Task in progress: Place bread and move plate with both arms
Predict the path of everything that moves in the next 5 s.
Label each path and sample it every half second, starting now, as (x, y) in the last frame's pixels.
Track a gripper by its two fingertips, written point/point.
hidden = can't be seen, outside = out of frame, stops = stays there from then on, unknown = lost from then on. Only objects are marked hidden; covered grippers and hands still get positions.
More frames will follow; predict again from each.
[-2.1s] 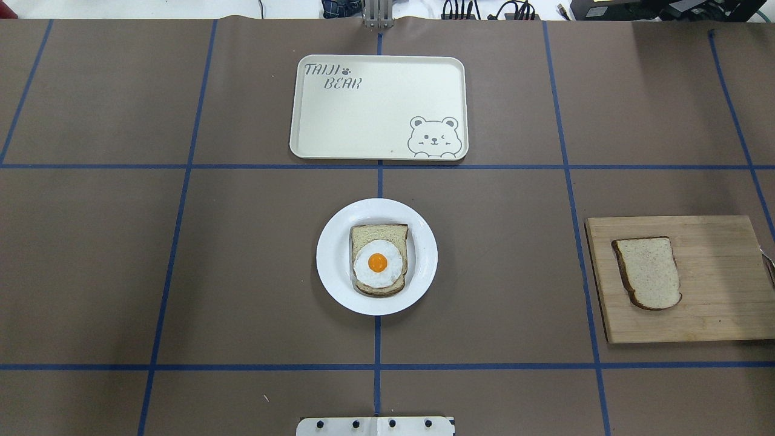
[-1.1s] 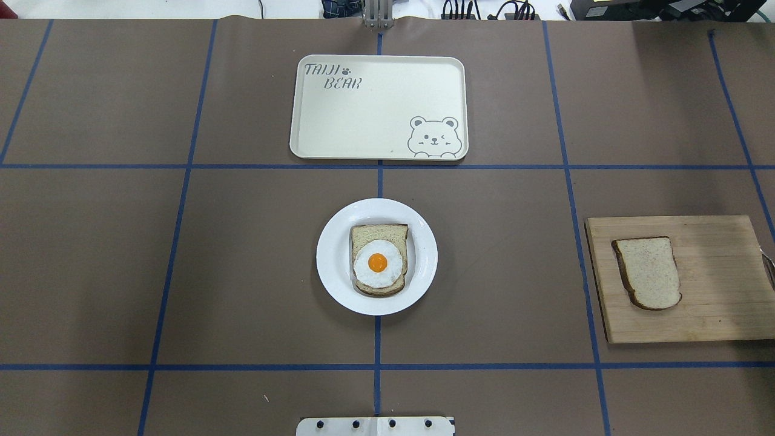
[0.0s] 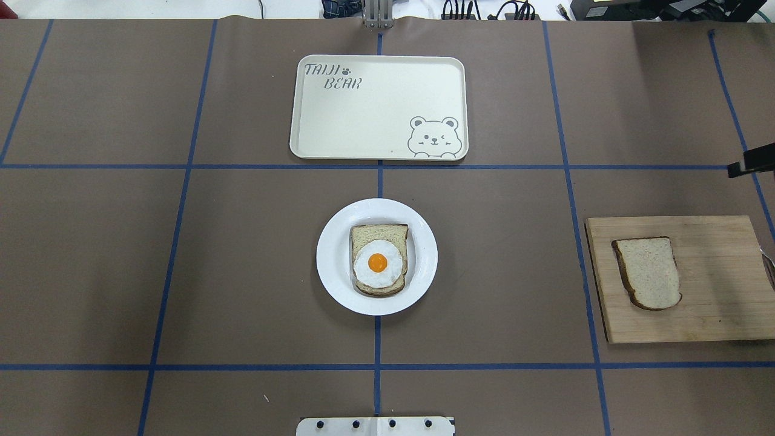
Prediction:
robot's right gripper: (732, 172)/outside (662, 200)/(702, 205) (652, 224)/(679, 228) (656, 238)/(674, 240) (655, 243)/(671, 244) (657, 244)/(658, 244) (657, 246)/(658, 246) (672, 240)/(673, 240) (689, 228)/(690, 229) (682, 233)/(683, 233) (684, 227)/(684, 227)

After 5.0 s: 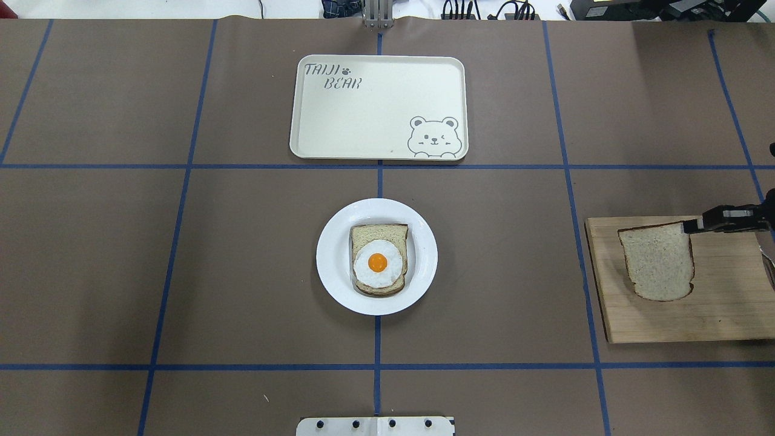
plain bread slice: (656, 260) (643, 243) (567, 241) (483, 242) (425, 244) (407, 248) (389, 252) (377, 253) stops
robot's right gripper: (684, 227)/(684, 227) (672, 208)/(672, 209) (637, 179)/(637, 179) (527, 181)/(527, 181) (420, 223)/(421, 223) (389, 239)/(390, 239) (398, 231)/(399, 231) (402, 220)/(402, 220) (409, 214)/(414, 214) (440, 167)/(474, 167) (547, 109)/(588, 106)

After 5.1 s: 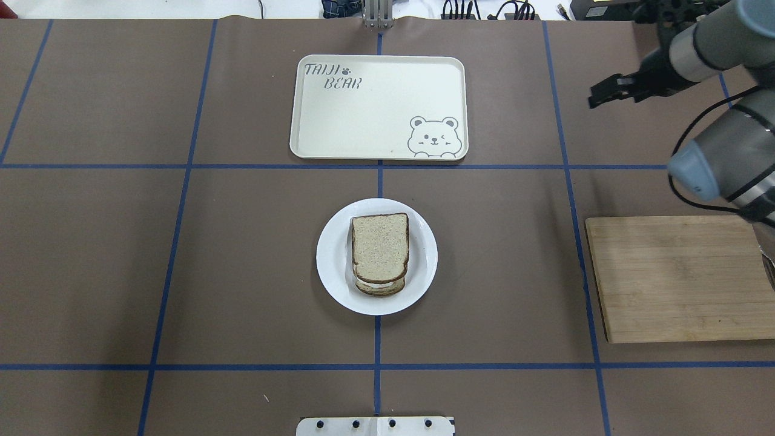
robot's left gripper: outside outside outside/(5, 157) (134, 190)/(163, 184) (234, 228)/(265, 220) (277, 249)/(304, 243) (305, 265)/(321, 262) (313, 276)/(328, 272) (316, 274)/(329, 270) (325, 269)/(337, 266) (327, 270)/(338, 267)
robot's right gripper: (591, 105)/(632, 99) outside outside outside outside stops

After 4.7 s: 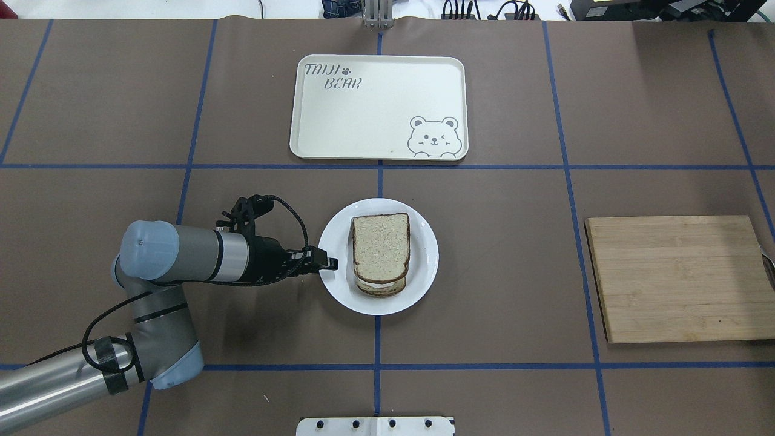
plain bread slice: (381, 247) (383, 247) (389, 250) (389, 251) (391, 252) (395, 253) (398, 222) (395, 179) (383, 115) (381, 80) (380, 80)
round white plate: (378, 257) (379, 257) (385, 259) (386, 260) (388, 261) (390, 261) (394, 232) (392, 192) (382, 128) (383, 92) (382, 93)
bread slice topped with fried egg: (380, 259) (381, 260) (386, 262) (387, 263) (390, 264) (391, 265) (396, 236) (395, 195) (385, 132) (384, 97) (383, 96)
robot's left gripper: (326, 270)/(338, 266) (329, 272)/(339, 269) (337, 275)/(341, 273) (338, 276)/(342, 275) (340, 276)/(343, 275) (343, 275)/(345, 275) (350, 265)/(351, 264) (350, 218)/(351, 217) (351, 162)/(352, 160) (363, 128)/(364, 126) (363, 128)/(364, 126)

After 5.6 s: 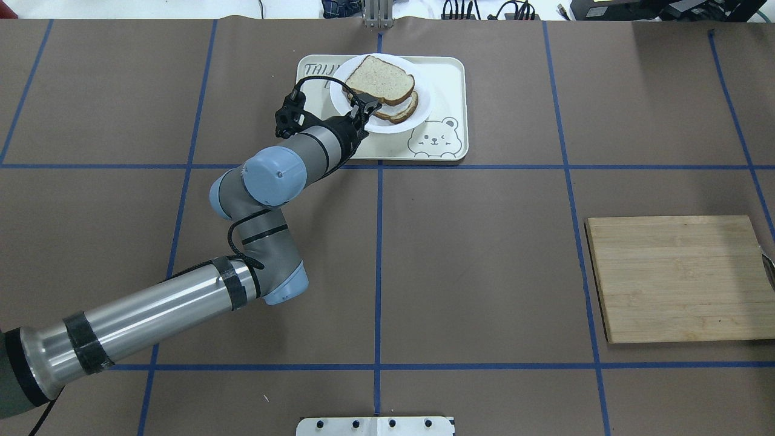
robot's left gripper: (365, 131)/(376, 108) (350, 152)/(368, 116) (333, 166)/(365, 142) (243, 160)/(283, 166) (113, 103)/(154, 130) outside/(16, 102) outside outside outside outside outside

